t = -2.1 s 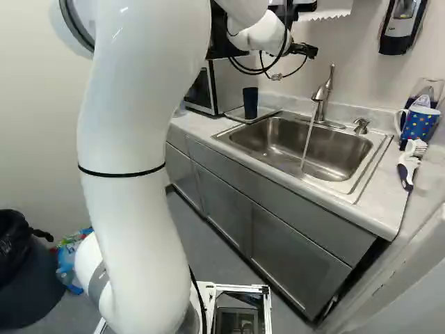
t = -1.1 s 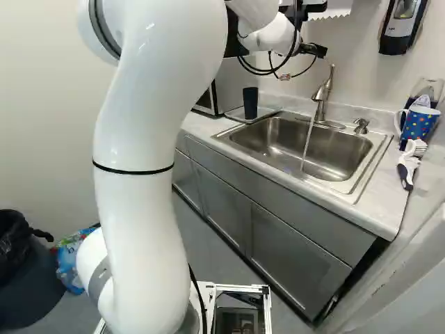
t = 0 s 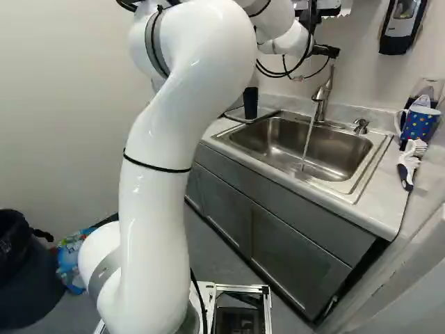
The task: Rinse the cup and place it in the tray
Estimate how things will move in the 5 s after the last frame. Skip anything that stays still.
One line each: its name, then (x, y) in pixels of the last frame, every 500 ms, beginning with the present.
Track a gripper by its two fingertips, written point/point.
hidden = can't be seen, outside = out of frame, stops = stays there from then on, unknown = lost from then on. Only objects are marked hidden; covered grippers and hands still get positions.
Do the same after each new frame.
black gripper with orange tips: (301, 55)/(333, 58) (301, 56)/(333, 59) (300, 60)/(333, 63) (299, 64)/(333, 67) (298, 69)/(332, 72) (297, 70)/(332, 74) (295, 71)/(330, 75) (288, 73)/(323, 76) (280, 75)/(316, 79) (275, 81)/(312, 86) (273, 89)/(310, 96)

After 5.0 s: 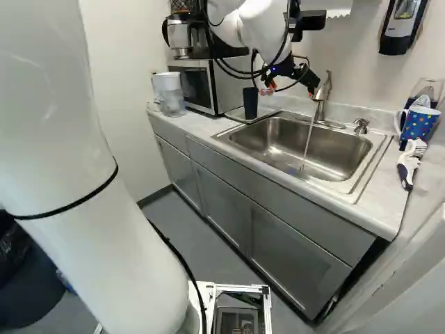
black gripper with orange tips: (273, 89)/(310, 96) (274, 98)/(311, 105) (274, 100)/(311, 107) (273, 97)/(311, 104) (275, 83)/(314, 88) (282, 61)/(321, 66) (285, 59)/(323, 64) (287, 58)/(325, 62) (289, 57)/(326, 61) (292, 57)/(327, 61) (293, 56)/(329, 59)

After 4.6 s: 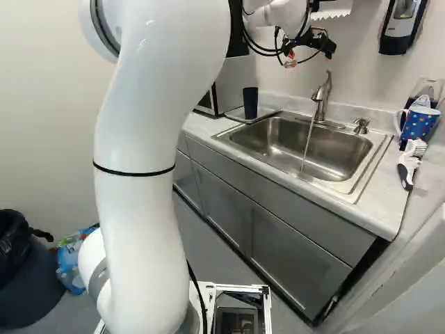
black gripper with orange tips: (292, 57)/(327, 61) (293, 55)/(329, 58) (295, 54)/(330, 56) (295, 55)/(330, 57) (294, 58)/(329, 61) (294, 61)/(328, 64) (294, 61)/(329, 65) (295, 62)/(329, 66) (293, 65)/(327, 69) stops

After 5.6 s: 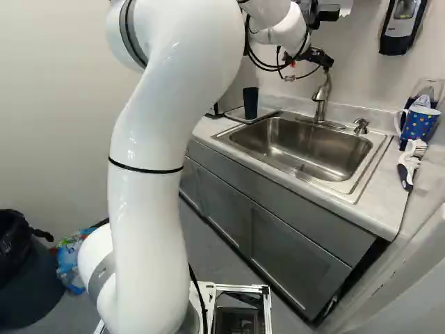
black gripper with orange tips: (293, 67)/(327, 70) (291, 68)/(326, 72) (293, 66)/(326, 70) (286, 63)/(320, 68) (278, 64)/(313, 69) (269, 71)/(305, 77) (266, 82)/(302, 89) (263, 94)/(300, 103) (261, 101)/(298, 111) stops

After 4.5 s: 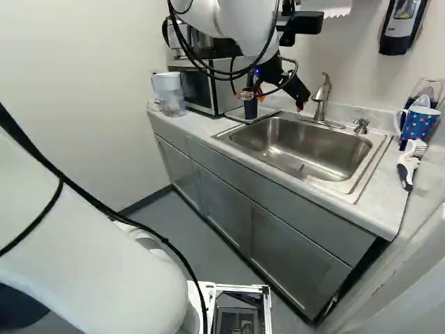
metal faucet handle: (327, 81) (326, 81) (326, 80) (312, 78) (289, 75) (280, 73) stops
black gripper with orange tips: (261, 101)/(298, 111) (261, 101)/(298, 111) (261, 101)/(298, 111) (261, 101)/(298, 111) (261, 101)/(298, 111) (261, 101)/(298, 111) (261, 101)/(298, 111) (260, 101)/(297, 113) (257, 103)/(293, 115) (250, 111)/(285, 122) (238, 121)/(272, 130)

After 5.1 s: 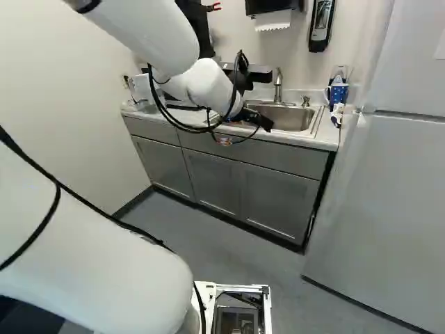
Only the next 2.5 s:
black gripper with orange tips: (235, 123)/(269, 131) (220, 135)/(252, 140) (208, 146)/(238, 148) (200, 153)/(228, 153) (195, 157)/(222, 156) (193, 159)/(220, 158)

